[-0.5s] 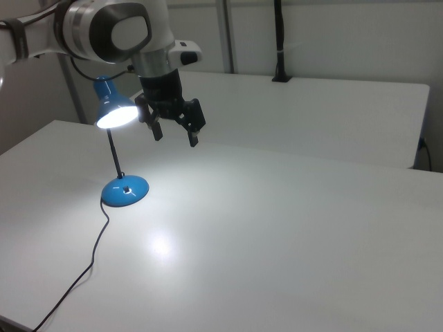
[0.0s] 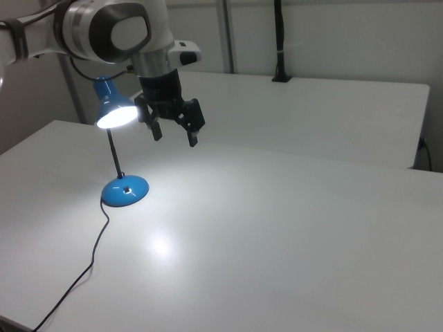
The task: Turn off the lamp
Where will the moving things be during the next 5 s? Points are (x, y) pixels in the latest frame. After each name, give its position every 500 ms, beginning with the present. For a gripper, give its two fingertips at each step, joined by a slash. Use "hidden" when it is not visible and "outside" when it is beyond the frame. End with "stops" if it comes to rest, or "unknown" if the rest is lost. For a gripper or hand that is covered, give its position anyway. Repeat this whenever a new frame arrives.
gripper: (194, 144)/(161, 139) (194, 145)/(161, 141) (191, 159)/(153, 159) (171, 181)/(157, 179) (152, 182)/(152, 181) (140, 189)/(140, 189) (133, 184)/(133, 184) (128, 186)/(128, 186) stops

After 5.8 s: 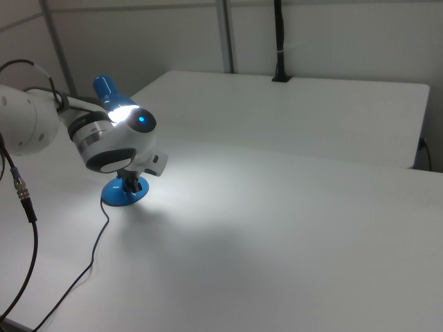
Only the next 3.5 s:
gripper: (126, 185)/(126, 185) (126, 185)/(126, 185) (127, 186)/(127, 186) (131, 189)/(130, 188) (134, 194)/(134, 193) (141, 214)/(134, 206) (163, 199)/(139, 184) (178, 158)/(150, 150)

